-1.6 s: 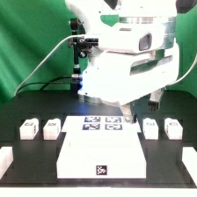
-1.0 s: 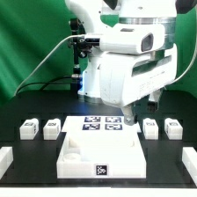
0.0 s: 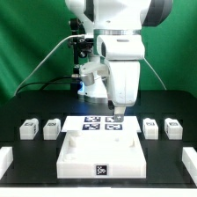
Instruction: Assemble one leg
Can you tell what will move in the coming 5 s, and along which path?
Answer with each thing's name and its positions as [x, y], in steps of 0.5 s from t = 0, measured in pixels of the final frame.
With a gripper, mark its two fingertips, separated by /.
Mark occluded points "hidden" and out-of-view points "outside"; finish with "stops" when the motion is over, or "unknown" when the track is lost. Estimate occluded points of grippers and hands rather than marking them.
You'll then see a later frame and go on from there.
white square tabletop: [102, 154] [102, 154] [102, 154] [103, 155] [105, 156] [106, 157] [142, 167] [145, 168] [149, 169] stops
gripper: [117, 120]/[112, 110] [104, 128]/[101, 117] [101, 142]/[102, 129] [100, 138]/[100, 133] [100, 136]/[100, 135] [102, 136]/[102, 135] [133, 144]/[132, 143] [141, 150]/[141, 148] [142, 153]/[140, 146] [143, 158]/[139, 142] [142, 157]/[138, 142]

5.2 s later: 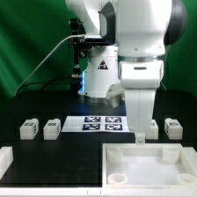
white table leg with tags: [173, 129] [173, 129] [173, 129] [173, 129] [173, 129] [173, 129] [173, 129] [175, 129] [176, 129] [177, 123] [181, 106]
gripper: [140, 146]/[139, 132] [142, 134]/[155, 123] [161, 127]/[188, 122] [166, 125]/[195, 122] [167, 118]/[195, 118] [166, 120]/[195, 120] [167, 125]/[194, 126] [165, 128]/[190, 128] [172, 128]/[184, 128] [171, 127]/[183, 128] [174, 106]/[188, 105]

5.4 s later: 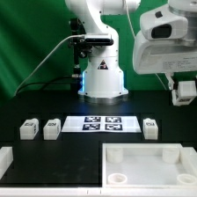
white table leg with tags: [184, 94] [189, 87] [191, 97] [192, 118] [187, 138] [185, 149] [188, 152] [190, 151] [188, 154] [188, 157] [186, 157]
gripper: [178, 88]/[193, 87] [175, 76]/[193, 74] [182, 76]/outside [184, 99]/outside [176, 128]/[194, 126] [174, 138]/[193, 136] [178, 141]/[195, 139] [186, 140]/outside [177, 142]/[194, 141] [177, 146]/[195, 145] [167, 147]/outside

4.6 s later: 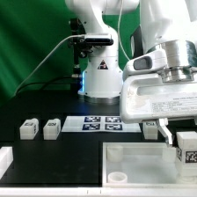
gripper: [177, 146]/[195, 145] [166, 148]/outside [166, 148]/outside [167, 126]/outside [168, 136]/outside [166, 147]/outside [175, 146]/[194, 144] [178, 146]/[195, 148] [191, 146]/outside [190, 145]/outside [174, 144]/outside

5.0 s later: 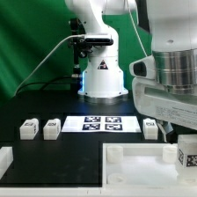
gripper: [174, 144]/outside [170, 147]/outside [183, 146]/outside [182, 147]/[193, 154] [188, 146]/[191, 153] [183, 140]/outside [171, 146]/outside [179, 148]/outside [181, 148]/[195, 153] [190, 146]/[193, 153] [191, 143]/[193, 158]

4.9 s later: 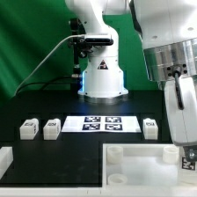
gripper: [191, 144]/[192, 156] [184, 144]/outside [175, 146]/outside [178, 150]/outside [190, 147]/outside outside [195, 147]/outside [186, 147]/outside [171, 148]/outside [184, 150]/outside [191, 150]/[192, 159]

